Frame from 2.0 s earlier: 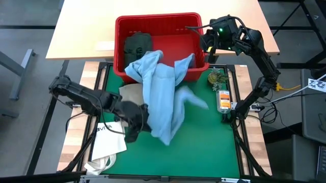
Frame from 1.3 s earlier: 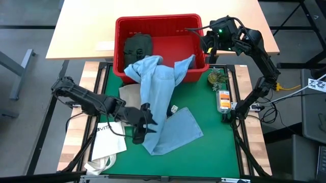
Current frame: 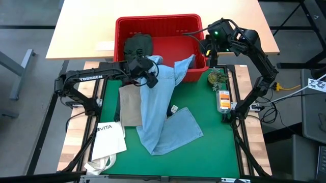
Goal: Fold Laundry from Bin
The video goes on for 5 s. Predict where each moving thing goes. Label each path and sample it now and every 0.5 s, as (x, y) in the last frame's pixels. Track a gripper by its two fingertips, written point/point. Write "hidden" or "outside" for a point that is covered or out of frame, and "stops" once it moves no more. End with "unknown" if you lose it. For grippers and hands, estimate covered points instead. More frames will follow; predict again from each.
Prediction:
light blue jeans: (164, 104) (164, 104) (164, 105) (167, 103) (168, 104) (165, 115) stops
left gripper: (149, 67)/(150, 77) (149, 68)/(150, 75) (150, 69)/(151, 72) (158, 74)/(158, 76) (164, 82)/(163, 85) (160, 101)/(159, 104) stops
right gripper: (200, 49)/(205, 57) (200, 49)/(205, 57) (200, 49)/(205, 57) (197, 52)/(202, 60) (194, 56)/(199, 64) (192, 64)/(197, 73) (188, 86)/(194, 97) (194, 102)/(197, 111) (190, 109)/(192, 117) (184, 108)/(186, 115) (182, 108)/(184, 113)

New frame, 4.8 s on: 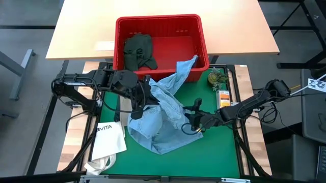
light blue jeans: (165, 115) (165, 115) (168, 114) (176, 114) (182, 113) (183, 114) (183, 114) (182, 116) (181, 117) (180, 118) (179, 118)
left gripper: (159, 102)/(159, 105) (159, 102)/(159, 105) (168, 110)/(167, 113) (184, 118)/(183, 121) (200, 125)/(199, 128) (204, 128)/(203, 131) (203, 124)/(202, 127) (202, 124)/(201, 127) (198, 124)/(197, 127) (193, 124)/(192, 127) (187, 124)/(186, 127)
right gripper: (182, 107)/(184, 114) (182, 108)/(184, 111) (196, 102)/(197, 104) (212, 93)/(213, 96) (224, 87)/(223, 89) (225, 85)/(224, 88) (222, 87)/(221, 94) (219, 102)/(219, 110) (215, 111)/(216, 119) (210, 117)/(212, 123) (206, 122)/(208, 126)

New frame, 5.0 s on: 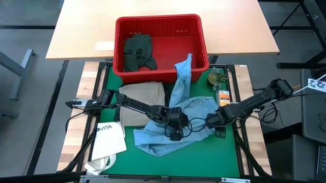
light blue jeans: (179, 118) (181, 119) (183, 120) (187, 121) (194, 122) (198, 123) (198, 123) (197, 123) (196, 124) stops
left gripper: (187, 124)/(186, 127) (188, 123)/(187, 127) (190, 122)/(187, 128) (186, 124)/(182, 131) (175, 130)/(170, 138) (166, 135)/(159, 144) (162, 137)/(158, 143) (159, 139)/(157, 141) (160, 145)/(158, 147) (162, 146)/(156, 151) (168, 134)/(162, 142)
right gripper: (206, 122)/(208, 126) (210, 127)/(212, 130) (215, 131)/(217, 134) (221, 135)/(223, 138) (230, 138)/(231, 140) (234, 140)/(236, 142) stops

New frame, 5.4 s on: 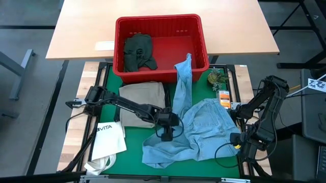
light blue jeans: (195, 125) (195, 125) (195, 125) (195, 125) (194, 126) (192, 126) (189, 126) (187, 127) (185, 127) (184, 128) (182, 128)
left gripper: (176, 120)/(172, 130) (174, 119)/(170, 129) (174, 119)/(169, 128) (172, 122)/(170, 125) (171, 124)/(169, 126) (159, 120)/(158, 122) (141, 127)/(139, 129) (122, 134)/(120, 135) (106, 140)/(104, 141) stops

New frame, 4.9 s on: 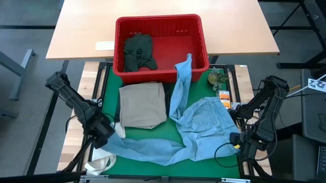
light blue jeans: (183, 128) (179, 129) (176, 129) (176, 129) (176, 129) (176, 129) (176, 129) (176, 129) (176, 129) (176, 129) (176, 125)
left gripper: (105, 142)/(103, 143) (118, 130)/(111, 137) (134, 130)/(126, 140) (156, 133)/(150, 143) (160, 139)/(154, 148) (154, 153)/(145, 160) (151, 154)/(143, 161) (147, 154)/(141, 162) (142, 156)/(138, 161) (140, 157)/(138, 159) (143, 146)/(141, 148)
right gripper: (233, 139)/(234, 141) (233, 139)/(235, 142) (232, 137)/(236, 144) (222, 129)/(226, 138) (205, 127)/(208, 137) (186, 132)/(192, 142) (187, 132)/(192, 141) (187, 133)/(192, 141) (188, 134)/(191, 140) (189, 135)/(190, 137) (192, 128)/(193, 131)

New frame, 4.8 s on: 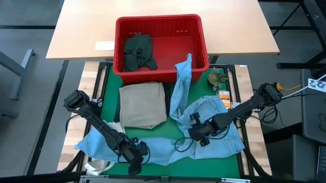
light blue jeans: (176, 128) (176, 121) (175, 116) (175, 115) (176, 116) (176, 116) (177, 117) (179, 118) stops
left gripper: (142, 155)/(140, 157) (144, 133)/(142, 135) (142, 110)/(141, 112) (141, 107)/(140, 109) (141, 108)/(140, 110) (141, 108)/(140, 110) (141, 109)/(140, 111) (142, 109)/(141, 111) (144, 109)/(140, 118) (142, 105)/(137, 115) (128, 112)/(123, 121)
right gripper: (190, 133)/(191, 135) (195, 121)/(196, 124) (196, 111)/(197, 114) (195, 109)/(196, 112) (202, 121)/(203, 123) (208, 132)/(210, 135) (213, 142)/(214, 144) (214, 148)/(215, 150) (214, 150)/(216, 152) (213, 148)/(218, 155) (213, 146)/(219, 154)

